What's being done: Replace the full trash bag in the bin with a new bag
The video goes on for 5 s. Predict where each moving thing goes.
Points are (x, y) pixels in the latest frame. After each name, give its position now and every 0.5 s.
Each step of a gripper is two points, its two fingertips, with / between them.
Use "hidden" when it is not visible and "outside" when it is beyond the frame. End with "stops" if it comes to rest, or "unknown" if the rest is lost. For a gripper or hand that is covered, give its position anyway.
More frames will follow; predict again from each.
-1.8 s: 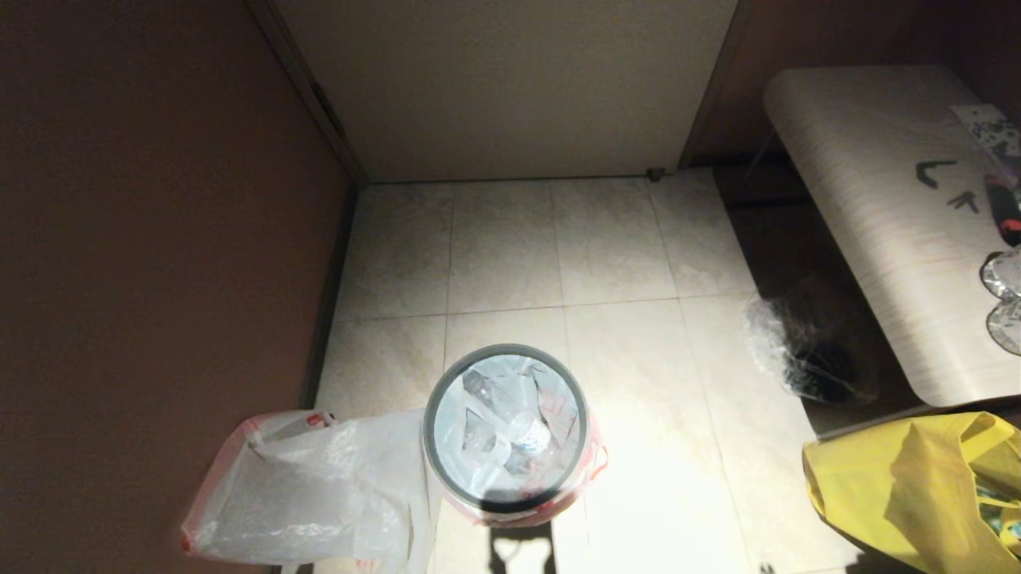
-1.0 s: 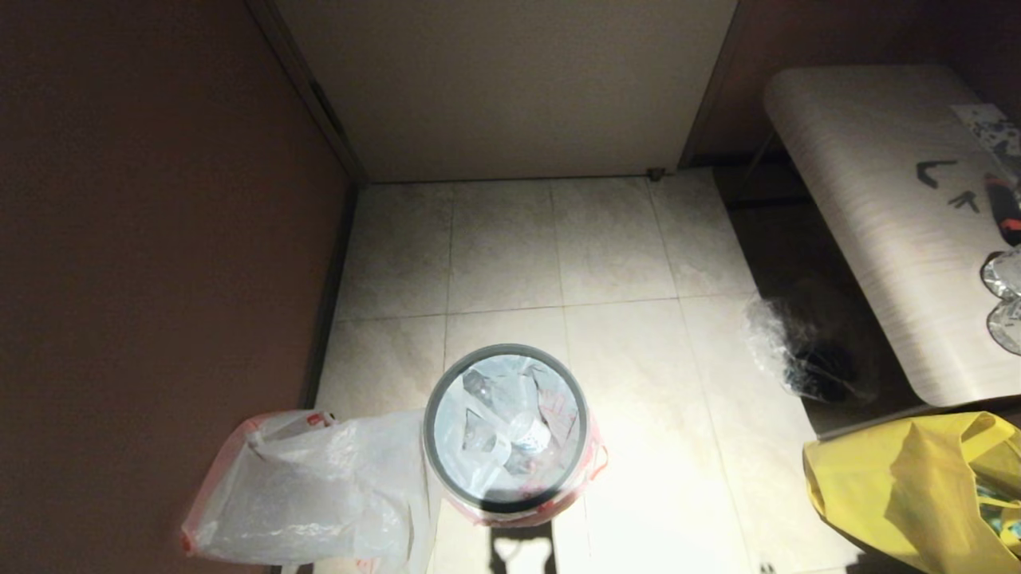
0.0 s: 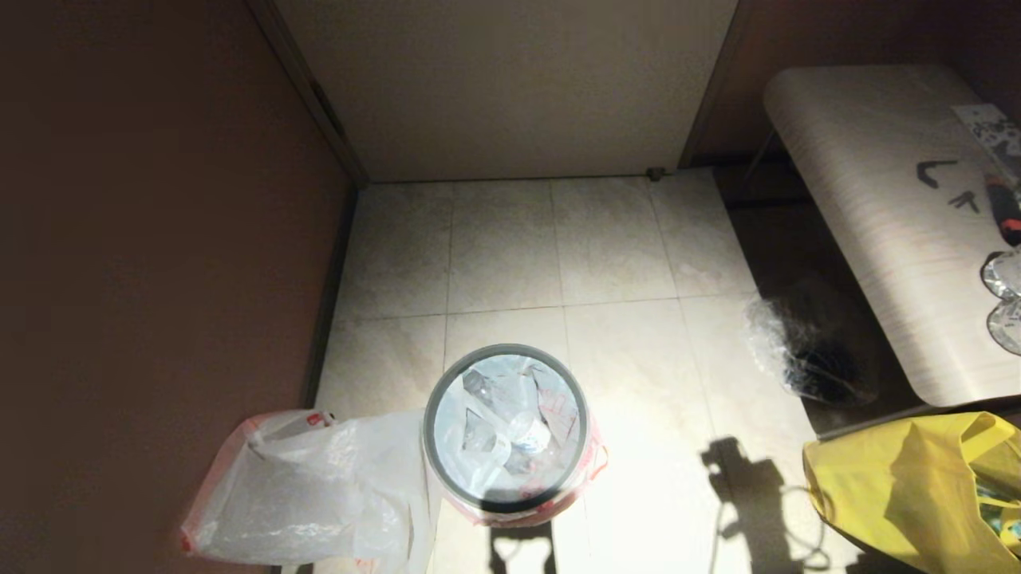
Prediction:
gray plastic bin ring: (506, 427) (506, 427) (506, 427) (506, 427) (506, 427) (507, 428) (511, 430) (516, 432) (526, 428) (574, 385) (621, 342)
robot's right gripper: outside (799, 296)/(801, 296) (680, 353)/(681, 353) (601, 375)/(628, 359) (564, 380)/(608, 354) (557, 391)/(604, 362) (578, 385)/(579, 384) (582, 383)/(583, 382) (585, 380)/(586, 379) (582, 375)/(584, 374) (664, 307)/(666, 307)

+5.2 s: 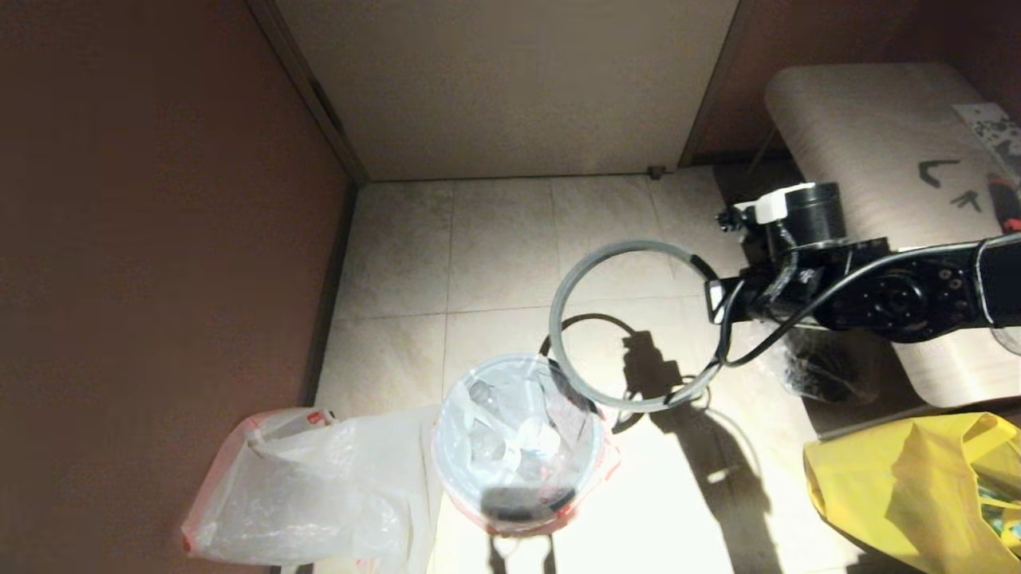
gray plastic bin ring: (640, 325) (706, 377) (704, 416) (694, 464) (689, 471) stops
robot's right gripper: (721, 292)/(723, 292) (795, 348)/(796, 348) (772, 392)/(774, 392) (756, 442)/(757, 441) (729, 461)/(759, 456) (727, 446)/(731, 445) (702, 461)/(704, 461) (660, 433)/(688, 436) (622, 430)/(670, 435) (604, 445)/(659, 450) (606, 441)/(664, 446)

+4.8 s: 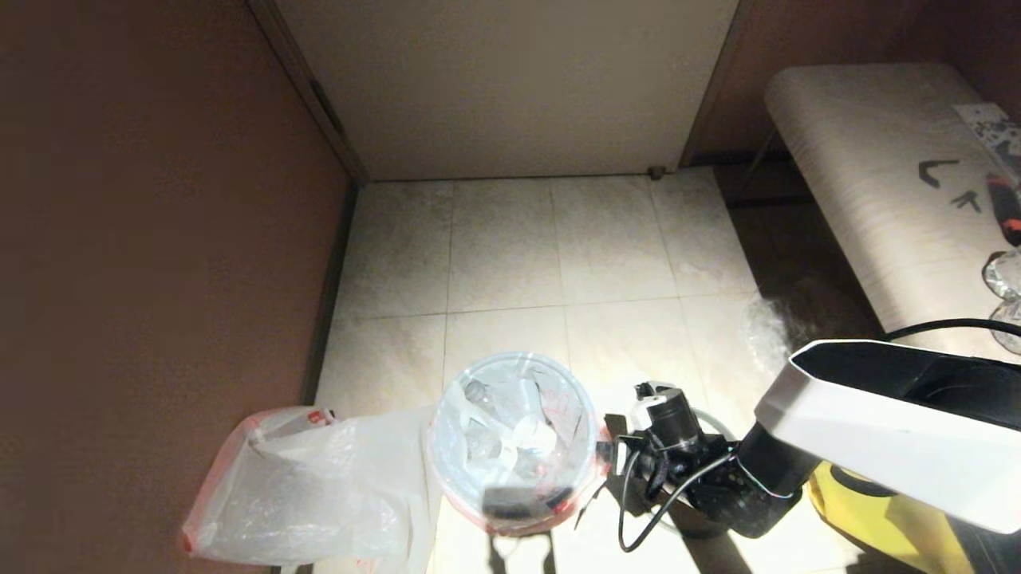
robot's right gripper: (601, 442)/(658, 448) (609, 442)/(666, 447) (616, 449)/(675, 449) (628, 448)/(689, 445) (615, 463)/(677, 456) (619, 459)/(681, 452) (622, 457)/(684, 450) (633, 458)/(696, 448) (619, 456)/(678, 447) (622, 458)/(681, 447) (617, 463)/(673, 451)

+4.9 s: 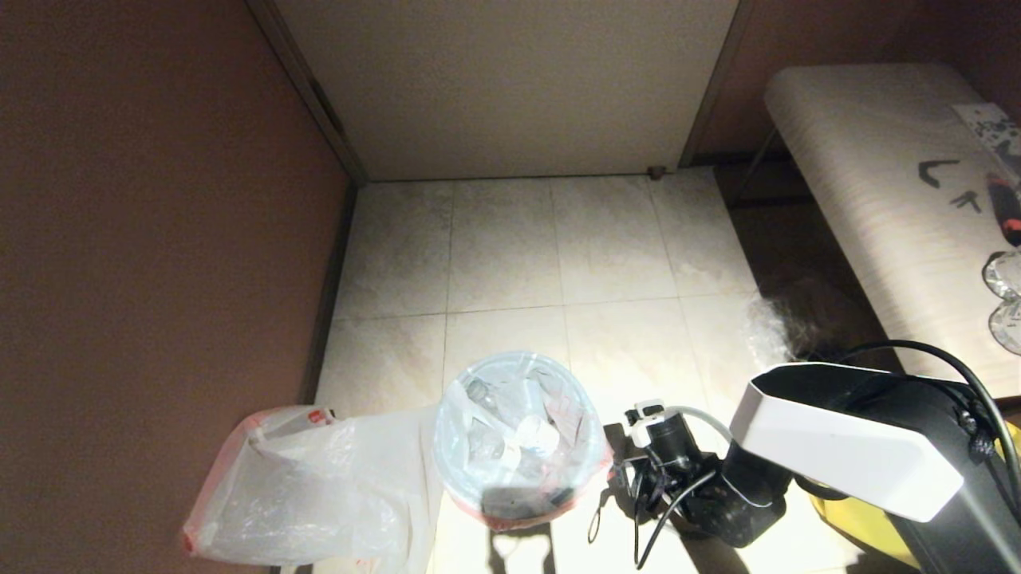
robot's right gripper: (619, 464)/(676, 452) (612, 463)/(668, 447) (596, 464)/(652, 448) (601, 453)/(655, 438) (608, 435)/(663, 424) (620, 433)/(659, 425) (639, 427)/(640, 427) (613, 415)/(615, 415) (605, 397)/(606, 397) (564, 396)/(565, 396) (541, 392)/(543, 392)

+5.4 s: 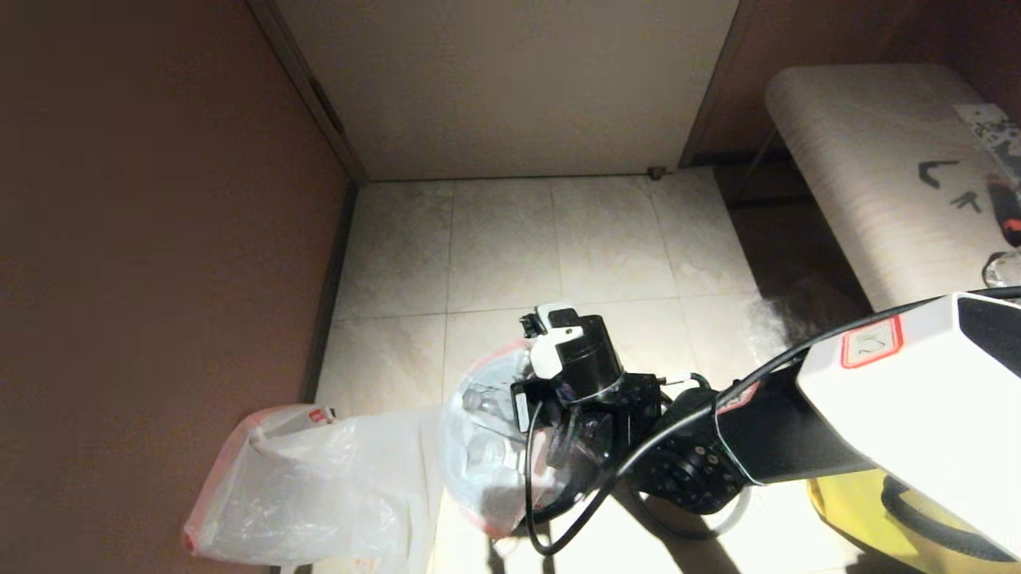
filled white trash bag with red print: (517, 438) (504, 414) (486, 344) (529, 211) (662, 189) (691, 287) (675, 321) stops
robot's right gripper: (535, 376)/(536, 376) (517, 345)/(518, 345) (510, 224)/(512, 224) outside (779, 47)/(781, 47) (761, 238)/(762, 238) (750, 333)/(761, 334) (727, 325)/(768, 332) (731, 306)/(785, 327) (735, 268)/(790, 301) (737, 279)/(772, 296)

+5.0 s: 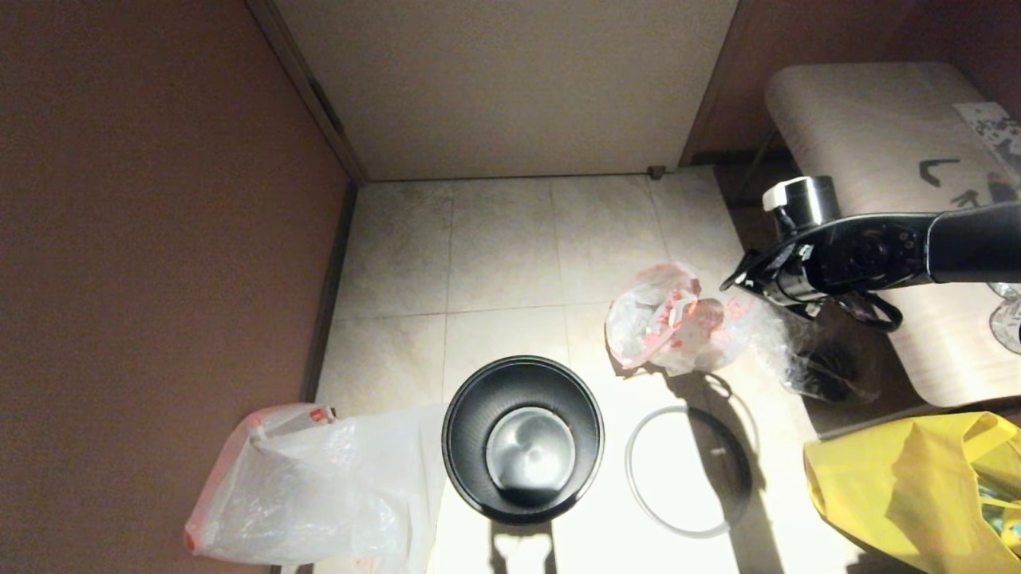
robot's right gripper: (737, 279)/(772, 296) (769, 233)/(770, 233) (772, 193)/(774, 193) (822, 189)/(824, 189) (948, 196)/(949, 196) outside outside outside outside outside outside

